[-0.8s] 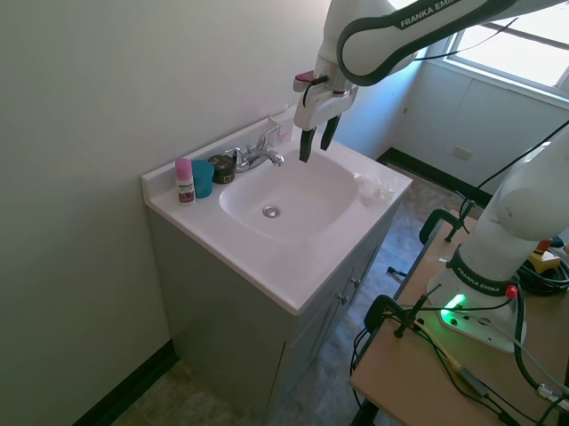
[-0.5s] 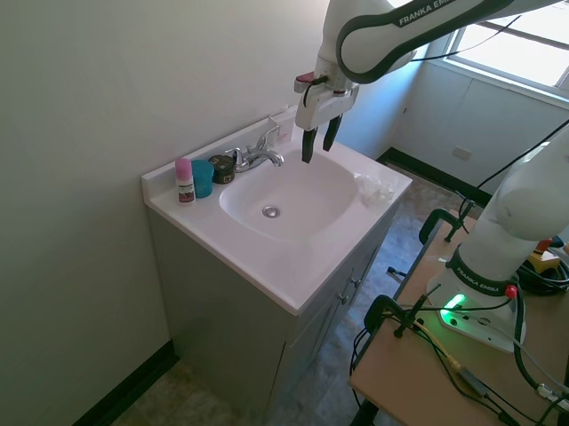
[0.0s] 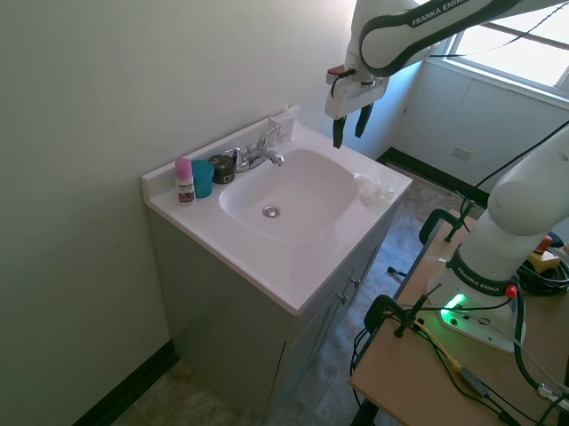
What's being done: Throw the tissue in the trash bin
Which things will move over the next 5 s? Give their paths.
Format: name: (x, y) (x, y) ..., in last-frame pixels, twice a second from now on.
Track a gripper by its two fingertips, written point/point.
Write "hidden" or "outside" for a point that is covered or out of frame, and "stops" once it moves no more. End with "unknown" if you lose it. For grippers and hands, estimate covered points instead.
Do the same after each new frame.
crumpled white tissue: (374, 189) (374, 189) (374, 189) (374, 189) (374, 190) (374, 184) (370, 156) (367, 129) (363, 118) (360, 128) hidden
robot gripper: (337, 147)/(357, 137) (358, 173)/(378, 162) (357, 189)/(375, 178) (358, 188)/(374, 178) (360, 185)/(371, 179) (363, 177)/(369, 174) (363, 149)/(368, 147) (364, 121)/(368, 121) (362, 111)/(365, 111) (356, 122)/(362, 122) (352, 122)/(363, 122)

